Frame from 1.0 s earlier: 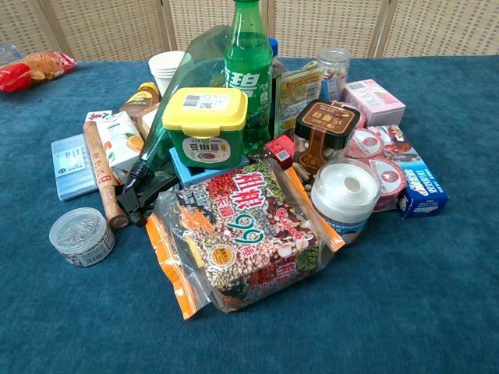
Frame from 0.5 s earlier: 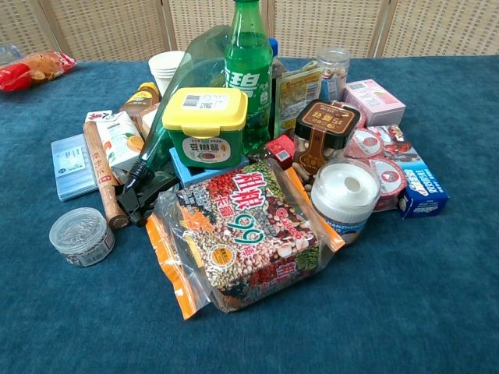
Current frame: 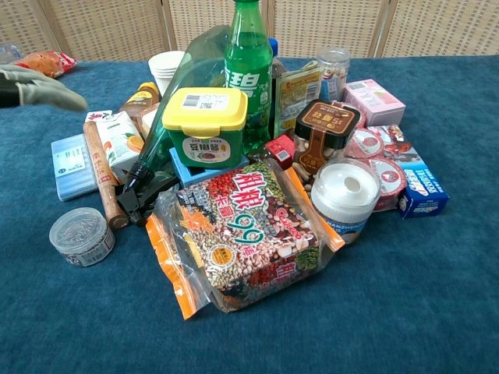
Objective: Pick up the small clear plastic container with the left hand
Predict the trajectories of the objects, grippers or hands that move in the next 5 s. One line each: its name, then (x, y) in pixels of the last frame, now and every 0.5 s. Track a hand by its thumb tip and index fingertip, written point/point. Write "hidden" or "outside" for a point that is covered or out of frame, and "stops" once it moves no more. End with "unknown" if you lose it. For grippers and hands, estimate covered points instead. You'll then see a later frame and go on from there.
small clear plastic container: (82, 237) (82, 237) (82, 237) (82, 237) (82, 237) (82, 237) (70, 243) (69, 243) (48, 245) (28, 134) (25, 25)
left robot hand: (0, 156)/(84, 107) (0, 222)/(76, 167) (0, 248)/(82, 191) (0, 264)/(88, 205) (6, 270)/(98, 210) (14, 279)/(105, 219) (19, 277)/(97, 228) (30, 269)/(97, 227) (23, 266)/(72, 228) (0, 150)/(44, 109) outside

